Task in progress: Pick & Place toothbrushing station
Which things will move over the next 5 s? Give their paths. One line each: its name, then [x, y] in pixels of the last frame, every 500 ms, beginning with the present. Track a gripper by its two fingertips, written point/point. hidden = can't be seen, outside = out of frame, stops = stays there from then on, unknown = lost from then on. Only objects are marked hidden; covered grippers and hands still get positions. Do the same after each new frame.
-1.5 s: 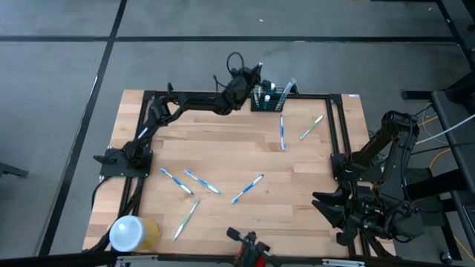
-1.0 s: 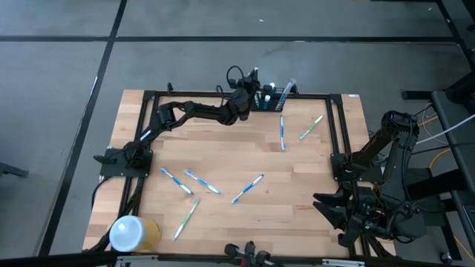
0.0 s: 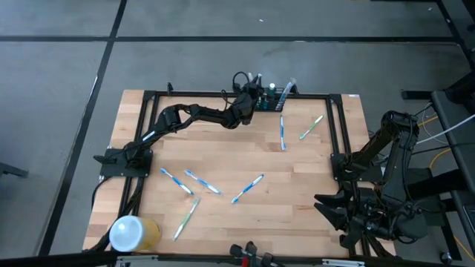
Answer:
green toothbrush: [186, 219] [186, 219] [186, 219] [186, 219] hidden [186, 219] [191, 216] [198, 211] [207, 198] [227, 151] [247, 103]
robot's left gripper: [259, 75]/[261, 76] [255, 72]/[262, 74] [268, 90]/[275, 96] [215, 154]/[218, 158] [190, 203]/[196, 207] [194, 200]/[201, 205] [195, 197]/[202, 202] [197, 199]/[200, 201] [220, 183]/[220, 183] [240, 116]/[240, 116] [255, 72]/[255, 72]
robot's right gripper: [315, 204]/[315, 196] [316, 205]/[316, 198] [316, 206]/[316, 198] [313, 210]/[312, 201] [307, 209]/[307, 200] [307, 211]/[307, 201] [307, 211]/[307, 202] [308, 212]/[307, 203] [308, 211]/[307, 202] [308, 209]/[307, 200] [311, 209]/[311, 200]

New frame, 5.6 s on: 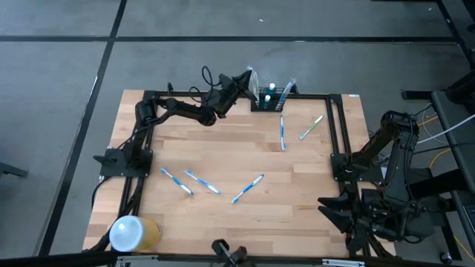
robot's left gripper: [251, 70]/[251, 70] [257, 75]/[257, 75] [254, 81]/[254, 81] [255, 89]/[259, 91] [260, 101]/[267, 106] [220, 126]/[226, 132] [199, 150]/[204, 156] [198, 156]/[203, 163] [197, 163]/[202, 169] stops
robot's right gripper: [318, 207]/[318, 199] [317, 205]/[317, 198] [318, 206]/[317, 198] [320, 209]/[320, 201] [320, 212]/[320, 203] [283, 233]/[281, 227] [302, 164]/[301, 159] [307, 139]/[304, 135] [312, 139]/[310, 135] [317, 131]/[314, 127] [317, 128]/[314, 125]

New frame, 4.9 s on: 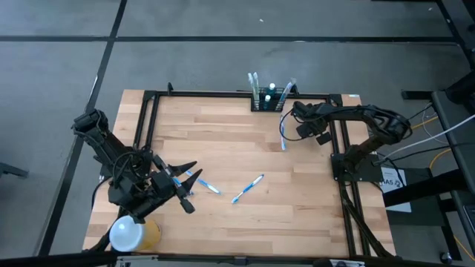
green toothbrush: hidden hidden hidden [271, 139] [260, 142] [250, 145] [245, 147] [244, 148] [243, 149] [240, 164] [234, 190]
robot's left gripper: [197, 162]/[202, 169] [197, 162]/[201, 168] [196, 162]/[201, 169] [192, 172]/[196, 179] [194, 169]/[198, 176] [208, 153]/[216, 165] [219, 149]/[226, 160] [224, 150]/[227, 155] [226, 152]/[226, 152] [221, 144]/[221, 144] [226, 130]/[226, 130]
robot's right gripper: [317, 128]/[314, 124] [316, 130]/[314, 127] [302, 140]/[302, 140] [270, 146]/[270, 146] [245, 147]/[245, 146] [235, 148]/[234, 147] [232, 153]/[232, 152] [230, 152]/[230, 152] [230, 151]/[230, 151] [229, 155]/[228, 151] [256, 182]/[254, 175]

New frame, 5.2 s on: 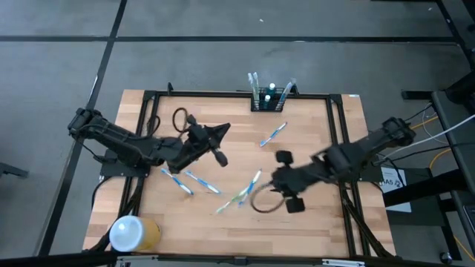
green toothbrush: [232, 200] [230, 205] [227, 209] [227, 209] [227, 207] [228, 203] [224, 171] [223, 153] [225, 149] stops
robot's left gripper: [230, 124]/[230, 124] [204, 149]/[206, 153] [196, 168]/[199, 175] [192, 176]/[194, 183] [190, 177]/[192, 184] [186, 173]/[188, 180] [186, 168]/[188, 175] [186, 144]/[194, 155] [212, 145]/[221, 156] [222, 136]/[227, 143] [224, 139]/[225, 140]
robot's right gripper: [270, 191]/[269, 184] [270, 201]/[269, 195] [253, 218]/[250, 214] [240, 206]/[238, 201] [239, 207]/[236, 201] [236, 199]/[235, 198] [230, 174]/[230, 173] [236, 158]/[236, 157] [233, 155]/[234, 154] [234, 156]/[234, 154] [235, 147]/[235, 146]

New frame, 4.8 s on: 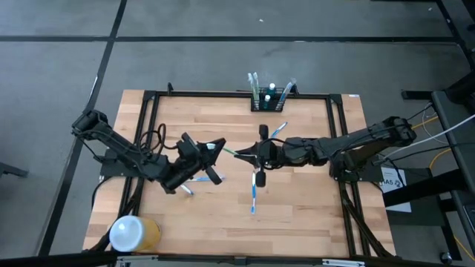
green toothbrush: [226, 150] [227, 142] [228, 135] [228, 134] [229, 133] [228, 134] [222, 129] [217, 120] [238, 110] [253, 101] [259, 96]
robot's left gripper: [225, 140]/[225, 140] [223, 139]/[227, 144] [220, 130]/[226, 136] [223, 128]/[223, 129] [222, 126]/[223, 127] [221, 124]/[223, 126] [218, 121]/[218, 121] [209, 111]/[209, 112] [244, 108]/[244, 108] [255, 84]/[255, 85] [260, 83]/[260, 83]
robot's right gripper: [234, 154]/[235, 153] [236, 139]/[236, 138] [235, 141]/[236, 140] [235, 142]/[236, 140] [235, 142]/[236, 141] [235, 142]/[236, 141] [235, 141]/[236, 139] [239, 140]/[244, 128] [279, 182]/[281, 171] [299, 194]/[299, 183] [300, 188]/[301, 177]

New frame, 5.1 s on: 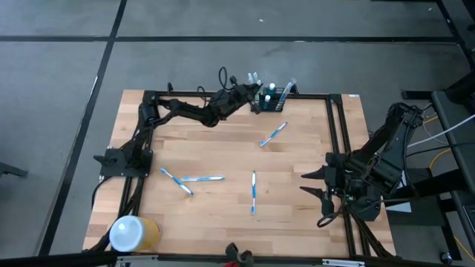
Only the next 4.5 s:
robot's left gripper: [262, 83]/[262, 83] [263, 84]/[263, 84] [260, 85]/[260, 85] [258, 88]/[258, 89] [258, 86]/[262, 91] [262, 85]/[268, 94] [227, 122]/[234, 133] [216, 158]/[224, 169] [211, 162]/[221, 172] [210, 164]/[219, 175]
robot's right gripper: [300, 187]/[302, 177] [304, 187]/[305, 177] [305, 187]/[307, 177] [306, 187]/[307, 177] [307, 189]/[309, 179] [308, 192]/[309, 181] [309, 190]/[309, 180] [299, 174]/[297, 170] [275, 157]/[271, 151] [265, 137]/[262, 131]

